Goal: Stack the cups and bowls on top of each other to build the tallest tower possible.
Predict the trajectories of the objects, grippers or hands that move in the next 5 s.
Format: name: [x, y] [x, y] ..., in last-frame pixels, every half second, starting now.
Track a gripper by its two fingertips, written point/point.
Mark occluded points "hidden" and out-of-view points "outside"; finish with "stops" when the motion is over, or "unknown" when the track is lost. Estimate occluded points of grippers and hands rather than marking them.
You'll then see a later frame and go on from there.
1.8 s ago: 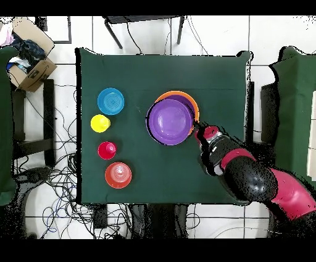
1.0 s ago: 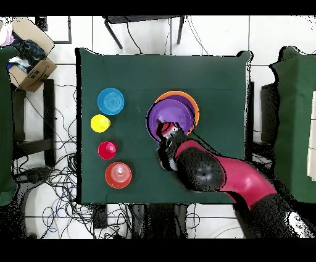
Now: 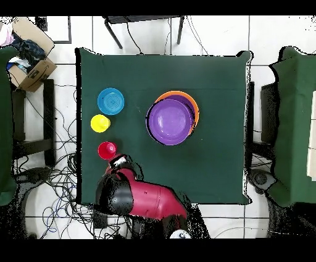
red-orange bowl: [118, 175] [118, 175] [118, 175] [118, 175] [118, 175] [118, 175] [118, 175] [119, 175] [122, 175] [123, 171] [124, 167]
gripper: [126, 155]/[132, 163] [138, 173]/[142, 181] [146, 178]/[150, 187] [138, 185]/[141, 194] [135, 189]/[137, 197] [133, 187]/[135, 196] [130, 186]/[132, 194] [129, 187]/[131, 195] [127, 190]/[129, 198] [125, 186]/[128, 194] [128, 180]/[131, 188]

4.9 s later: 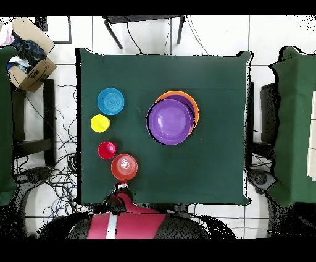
red-orange bowl: [124, 167] [122, 165] [122, 164] [122, 164] [122, 164] [122, 164] [123, 165] [124, 166] [123, 166] [119, 167] [117, 166]
gripper: [128, 181]/[130, 190] [130, 178]/[133, 186] [131, 176]/[134, 184] [134, 170]/[136, 178] [134, 167]/[136, 175] [134, 161]/[135, 170] [134, 159]/[135, 167] [135, 163]/[135, 164] [135, 163]/[135, 163] [132, 166]/[132, 166] [133, 166]/[133, 166]

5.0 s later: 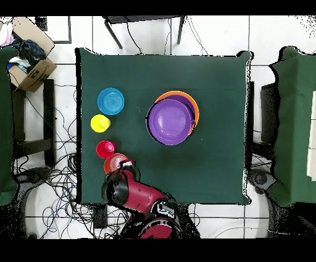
red-orange bowl: [117, 166] [117, 166] [117, 166] [117, 166] [117, 166] [117, 166] [117, 166] [119, 175] [123, 177] stops
gripper: [134, 166]/[134, 166] [135, 162]/[137, 170] [135, 161]/[137, 170] [139, 158]/[142, 167] [138, 162]/[142, 170] [127, 165]/[133, 172] [120, 170]/[126, 177] [125, 178]/[131, 183] [130, 178]/[134, 182] [131, 178]/[135, 181] [132, 177]/[134, 179]

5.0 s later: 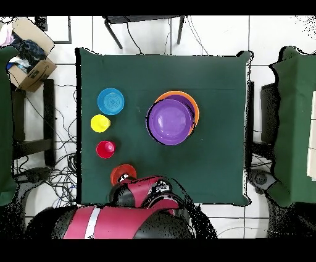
red-orange bowl: [123, 177] [126, 167] [137, 157] [131, 157] [126, 154] [121, 148] [127, 144] [145, 133] [156, 130] [162, 130] [164, 130]
gripper: [132, 177]/[135, 180] [137, 172]/[137, 172] [145, 167]/[145, 167] [144, 164]/[144, 164] [133, 165]/[133, 165] [129, 160]/[129, 160] [136, 157]/[136, 157] [152, 147]/[152, 147] [168, 141]/[168, 141] [172, 143]/[172, 143] [173, 142]/[173, 142]

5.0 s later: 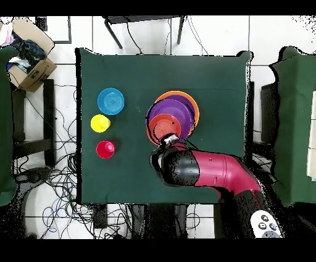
red-orange bowl: [164, 130] [164, 129] [166, 130] [169, 131] [171, 128] [172, 127] [170, 132] [181, 140] [186, 134] [189, 130] [189, 130]
purple bowl: [169, 122] [169, 122] [169, 122] [170, 124] [170, 122] [170, 122] [168, 129] [179, 137] [186, 130] [189, 127] [189, 127]
lime green bowl: hidden hidden hidden hidden hidden hidden hidden [177, 131] [181, 126] [182, 124] [182, 124]
gripper: [173, 142]/[173, 142] [172, 141]/[172, 141] [173, 141]/[173, 141] [178, 141]/[178, 141] [180, 139]/[180, 139] [181, 138]/[181, 138] [179, 134]/[182, 142] [181, 134]/[184, 142] [182, 138]/[182, 138] [183, 137]/[183, 137] [181, 133]/[181, 133]

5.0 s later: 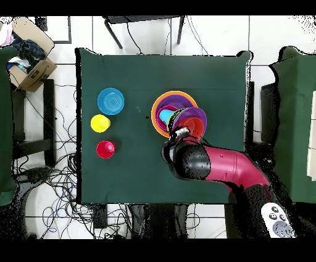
red-orange bowl: [189, 130] [186, 135] [176, 135] [177, 135] [177, 135] [177, 135] [177, 135] [177, 135] hidden hidden hidden
purple bowl: [189, 127] [184, 131] [176, 133] stops
lime green bowl: [182, 124] [180, 127] [174, 127] [174, 126] [174, 126] [174, 126] [174, 126] [174, 126] hidden [174, 126] hidden
light blue cup: [169, 117] [168, 117] [169, 111] [169, 111] [169, 111] [169, 111] [169, 111] [169, 111] [169, 111] hidden [169, 111]
gripper: [181, 132]/[181, 132] [172, 130]/[172, 130] [166, 126]/[171, 135] [166, 127]/[171, 136] [171, 126]/[175, 135] [175, 123]/[179, 132] [180, 118]/[184, 128] [182, 110]/[186, 120] [172, 98]/[177, 107] [172, 100]/[177, 109] [179, 102]/[183, 111]

